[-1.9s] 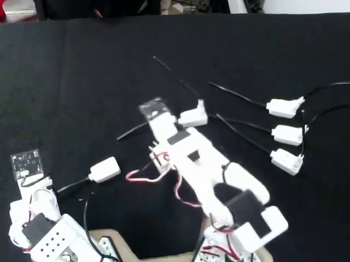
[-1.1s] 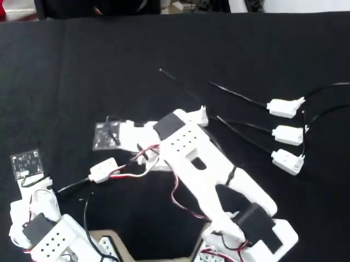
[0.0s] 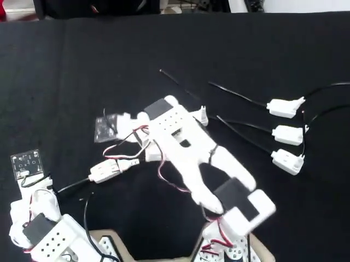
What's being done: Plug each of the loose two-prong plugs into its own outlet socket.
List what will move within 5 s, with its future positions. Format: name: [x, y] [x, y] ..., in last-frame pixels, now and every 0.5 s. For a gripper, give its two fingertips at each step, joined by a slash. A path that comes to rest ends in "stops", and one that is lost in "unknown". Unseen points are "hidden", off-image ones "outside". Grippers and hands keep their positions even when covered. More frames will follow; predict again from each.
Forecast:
white two-prong plug with black cord: [129, 163] [129, 163] [129, 160] [121, 153] [112, 145] stops
right gripper: [150, 159]/[148, 145] [150, 144]/[164, 139] [152, 147]/[167, 149] [152, 148]/[167, 150] [151, 148]/[167, 150] [153, 147]/[168, 152] [155, 142]/[170, 146] [152, 144]/[167, 147] [152, 139]/[167, 143] [154, 129]/[169, 132] [139, 135]/[153, 138]

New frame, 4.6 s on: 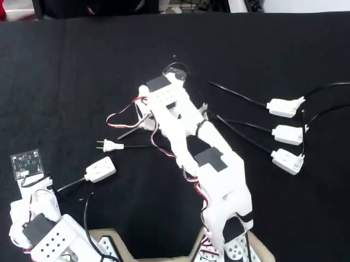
white two-prong plug with black cord: [112, 145] [112, 145] [112, 145] [112, 144] [112, 145] [113, 147] [125, 151] [130, 146] [134, 141] [138, 136] [138, 136]
right gripper: [155, 126]/[169, 129] [135, 138]/[149, 140] [135, 136]/[148, 139] [136, 134]/[148, 138] [137, 133]/[147, 138] [138, 134]/[144, 138] [145, 126]/[151, 128] [148, 123]/[155, 122] [151, 121]/[160, 116] [150, 122]/[161, 115] [139, 135]/[151, 129]

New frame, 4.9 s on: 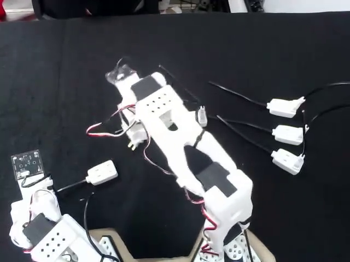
white two-prong plug with black cord: [138, 136] [138, 136] [138, 136] [133, 137] [139, 135] [159, 147] [177, 159] [178, 159] [178, 159] [171, 161] [170, 162]
right gripper: [140, 138]/[152, 130] [133, 126]/[149, 127] [130, 131]/[147, 133] [128, 134]/[141, 136] [134, 132]/[145, 132] [153, 146]/[164, 142] [172, 160]/[182, 153] [171, 161]/[182, 154] [171, 163]/[183, 154] [165, 166]/[178, 157] [164, 167]/[176, 157]

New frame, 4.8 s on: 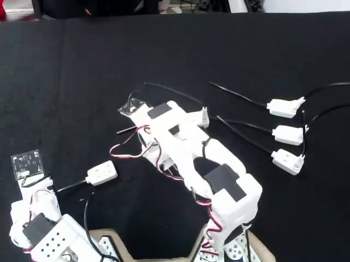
white two-prong plug with black cord: [170, 162] [170, 162] [169, 163] [168, 165] [167, 170] [159, 167] hidden hidden [166, 181] stops
right gripper: [163, 168]/[176, 158] [165, 167]/[177, 157] [164, 167]/[176, 157] [162, 169]/[174, 160] [161, 174]/[173, 164] [154, 172]/[164, 163] [154, 164]/[162, 154] [157, 172]/[165, 164] [161, 181]/[168, 173] [162, 185]/[170, 176] [162, 185]/[170, 177]

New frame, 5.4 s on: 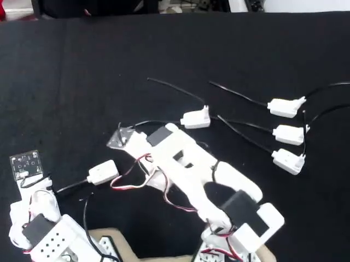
white two-prong plug with black cord: [166, 181] [167, 182] [166, 178] [157, 154] [149, 135] [157, 131] [164, 130] [169, 139] [182, 159] [178, 164] [164, 167]
left gripper: [48, 195]/[54, 193] [48, 195]/[54, 193] [48, 195]/[54, 193] [48, 195]/[54, 193] [48, 195]/[54, 193] [50, 191]/[56, 189] [56, 182]/[62, 181] [66, 175]/[73, 174] [66, 178]/[72, 178] [66, 179]/[72, 179] [65, 181]/[71, 181]
right gripper: [162, 185]/[170, 177] [163, 185]/[170, 177] [162, 181]/[169, 174] [153, 158]/[160, 151] [145, 138]/[152, 132] [152, 133]/[160, 128] [159, 132]/[168, 127] [164, 140]/[173, 138] [177, 161]/[186, 157] [174, 166]/[182, 161] [161, 170]/[167, 163]

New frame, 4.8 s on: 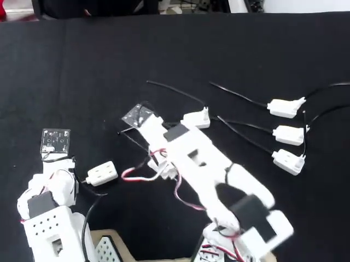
white two-prong plug with black cord: [164, 168] [166, 166] [167, 167] [168, 167] [169, 168] [173, 171] [177, 172] [174, 174] [173, 175] [166, 162] [155, 135]
right gripper: [160, 170]/[166, 164] [162, 169]/[168, 162] [164, 170]/[169, 162] [165, 170]/[170, 163] [166, 171]/[171, 163] [170, 175]/[176, 167] [174, 175]/[179, 168] [171, 177]/[176, 170] [170, 178]/[176, 170] [163, 165]/[169, 157] [151, 138]/[159, 132]

